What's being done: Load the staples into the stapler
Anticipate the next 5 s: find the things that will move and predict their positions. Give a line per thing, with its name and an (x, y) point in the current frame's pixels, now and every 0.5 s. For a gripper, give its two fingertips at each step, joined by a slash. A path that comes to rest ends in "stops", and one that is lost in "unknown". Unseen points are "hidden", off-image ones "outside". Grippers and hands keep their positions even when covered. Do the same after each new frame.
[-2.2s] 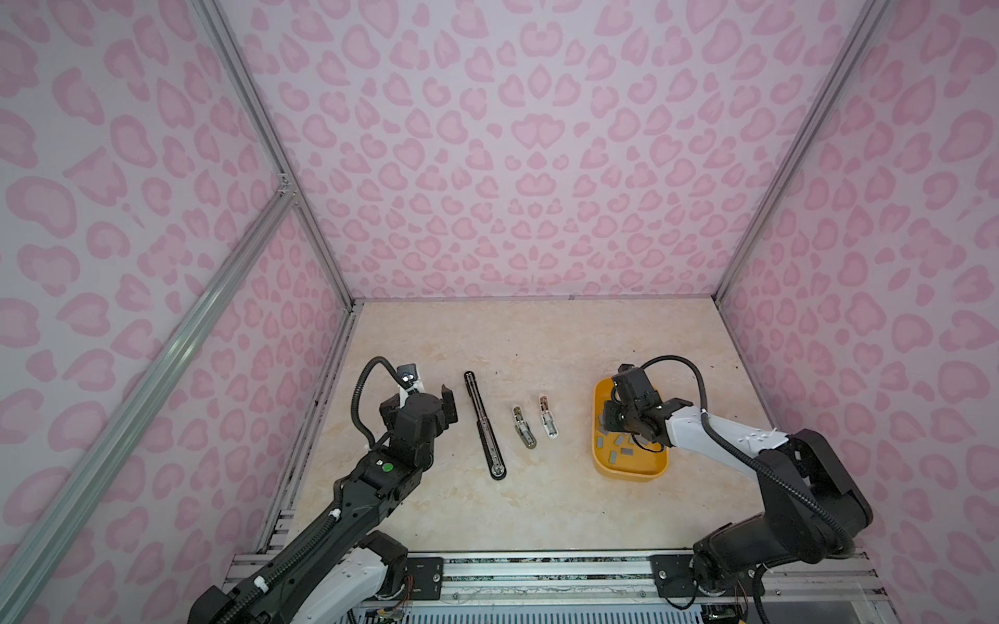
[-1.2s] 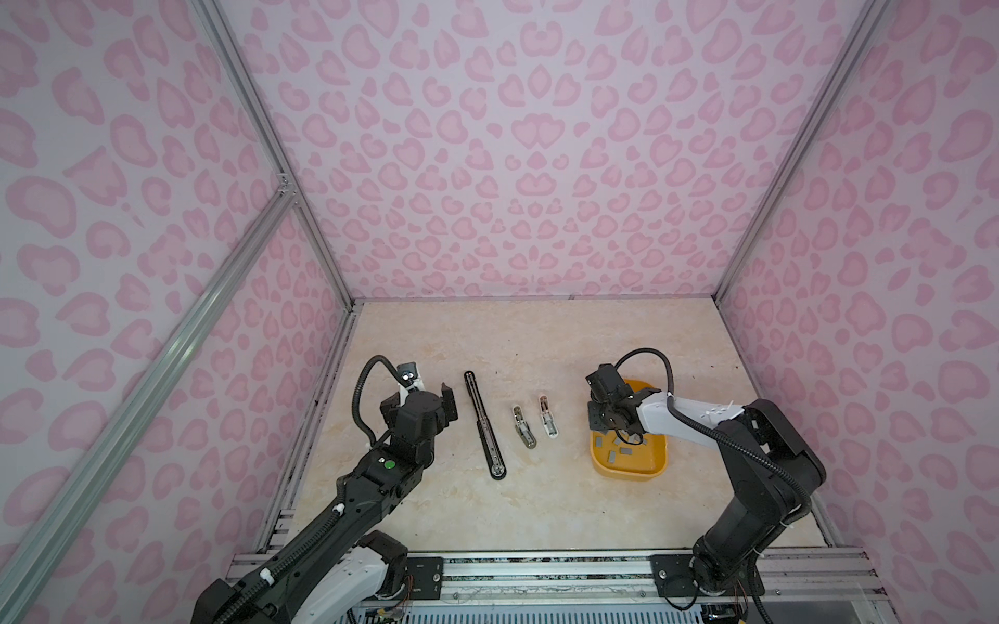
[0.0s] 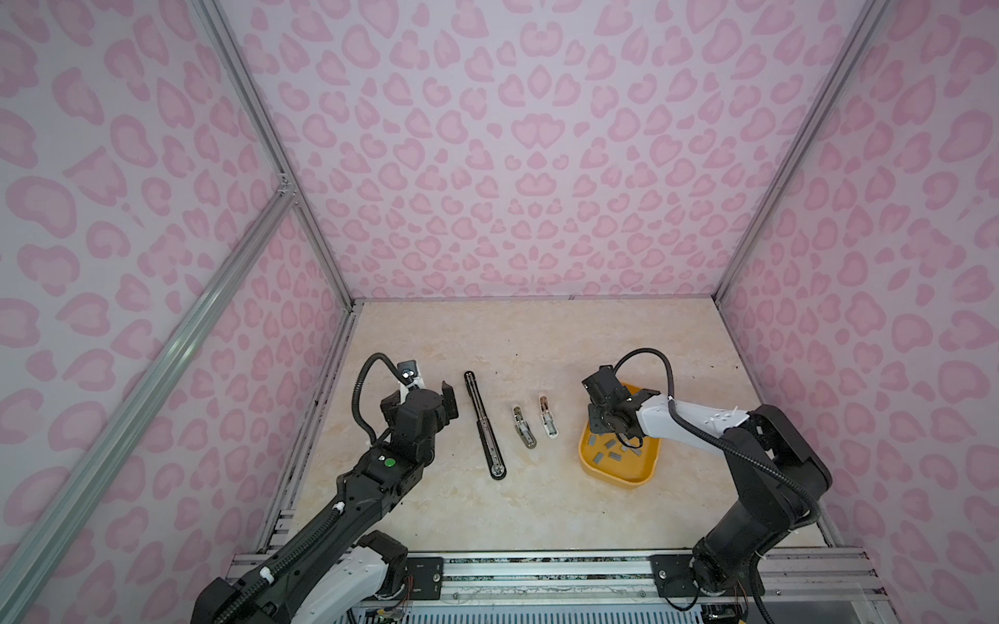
robot's left gripper: (400, 391)/(443, 383) (381, 421)/(422, 404) stops
robot's right gripper: (604, 416)/(607, 416) (584, 394)/(586, 393) (549, 410)/(551, 409) (547, 416)/(549, 415) (546, 418)/(548, 418) (546, 418)/(549, 417) (549, 419)/(551, 419) (549, 422)/(552, 421) (547, 424)/(554, 422) (550, 416)/(557, 414) (613, 391)/(622, 392)

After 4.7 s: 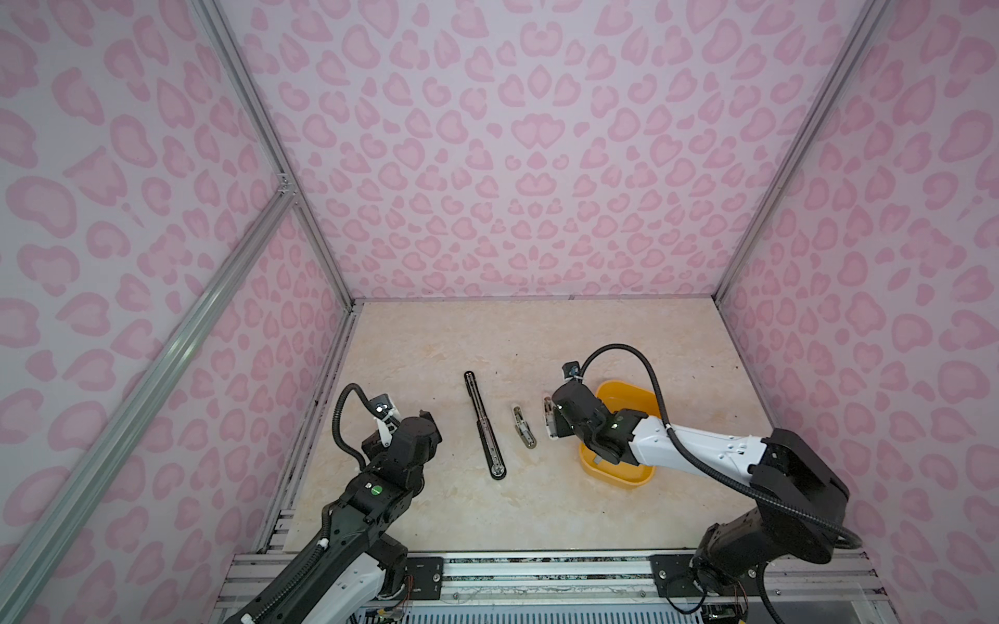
robot's left gripper: (381, 430)/(421, 412) (386, 417)/(427, 402) (392, 408)/(432, 395) stops
robot's right gripper: (563, 404)/(569, 403) (629, 407)/(639, 410) (627, 419)/(637, 423) (622, 426)/(633, 431) (616, 427)/(627, 433) (609, 423)/(619, 427) (612, 431)/(624, 435) (614, 433)/(621, 436) (613, 431)/(622, 434) (615, 431)/(618, 432) (614, 433)/(625, 437)

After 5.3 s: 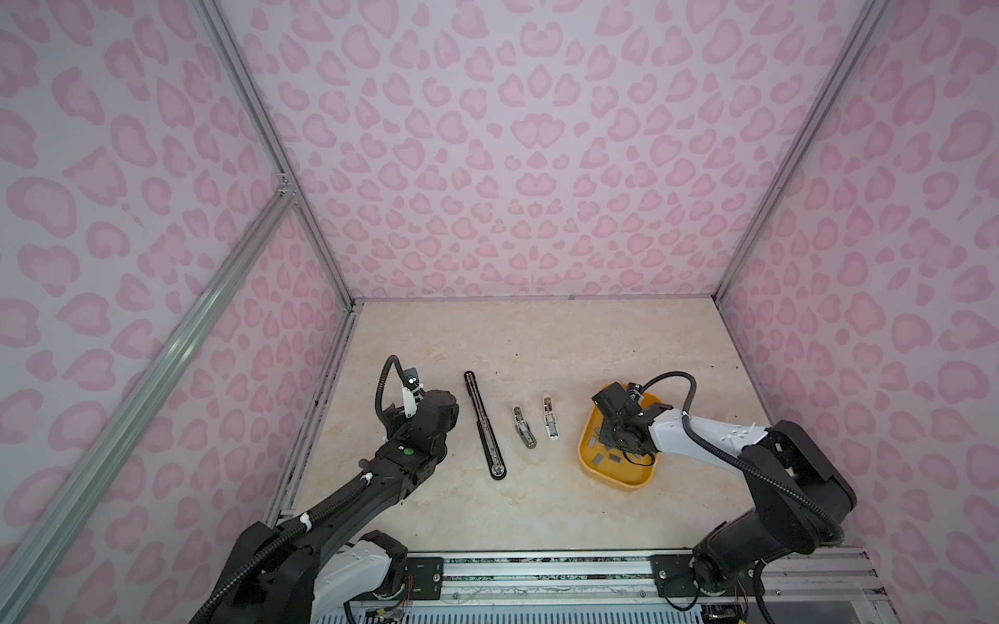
robot's right gripper: (612, 435)/(622, 438) (613, 435)/(618, 437) (614, 429)/(617, 430) (592, 398)/(595, 398) (533, 404)/(535, 403) (522, 424)/(524, 423) stops

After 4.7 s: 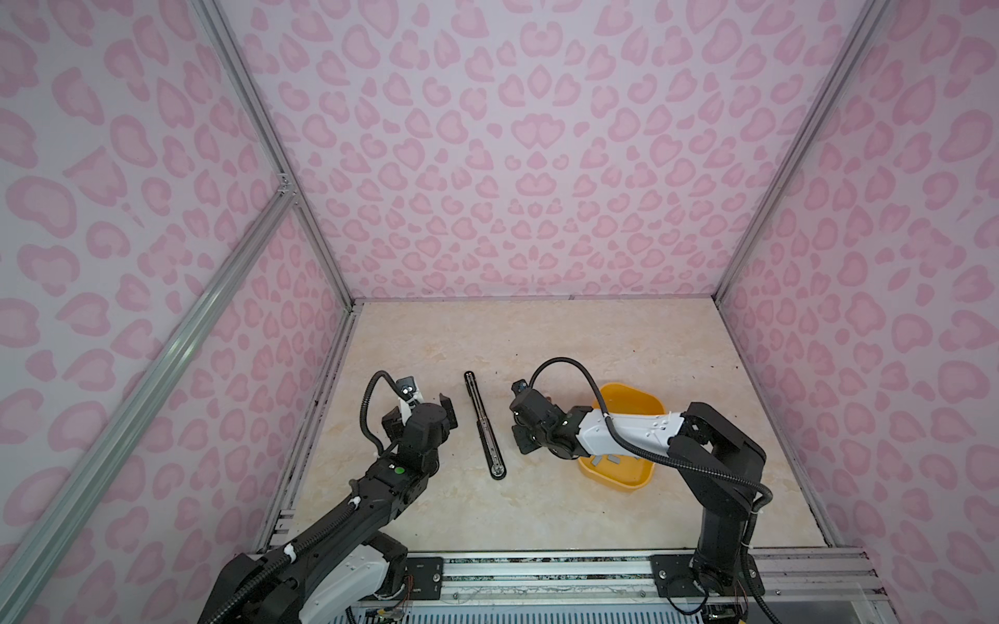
robot's right gripper: (522, 429)/(524, 429) (523, 427)/(526, 426) (524, 428)/(526, 427) (522, 428)/(525, 427) (523, 429)/(525, 427) (527, 434)/(529, 433) (528, 435)/(530, 434) (527, 434)/(529, 433) (527, 443)/(537, 439) (532, 426)/(540, 424) (606, 405)/(617, 406)

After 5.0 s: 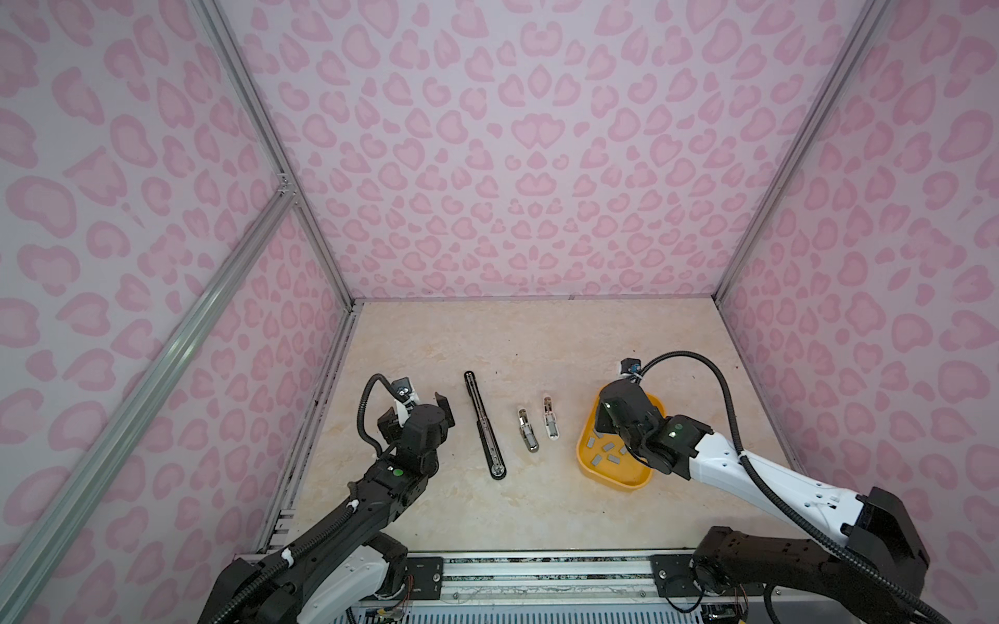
robot's left gripper: (394, 408)/(435, 395) (404, 398)/(444, 388) (404, 401)/(445, 392) (405, 399)/(446, 390) (405, 399)/(446, 390) (405, 399)/(446, 390) (394, 407)/(436, 394) (379, 426)/(418, 409) stops
robot's right gripper: (601, 402)/(613, 403) (618, 421)/(630, 423) (596, 425)/(607, 425) (589, 430)/(599, 429) (593, 429)/(600, 429) (594, 428)/(598, 428) (597, 405)/(601, 405) (519, 423)/(523, 421) (488, 434)/(490, 433) stops

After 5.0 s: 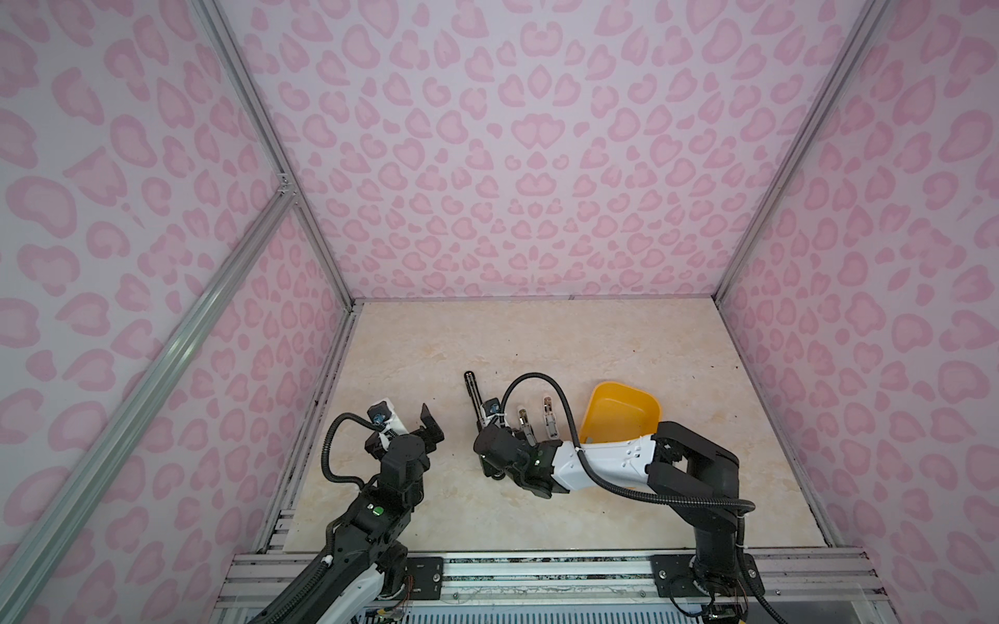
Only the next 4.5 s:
robot's left gripper: (385, 422)/(424, 406) (384, 422)/(423, 405) (384, 422)/(423, 405) (384, 422)/(423, 405) (392, 417)/(431, 402) (416, 413)/(455, 403) (423, 418)/(458, 404) (449, 417)/(478, 404) (460, 406)/(483, 391) (463, 393)/(481, 379)
robot's right gripper: (487, 440)/(490, 439) (488, 442)/(490, 441) (489, 450)/(492, 449) (489, 455)/(496, 452) (487, 469)/(506, 458) (493, 469)/(501, 463) stops

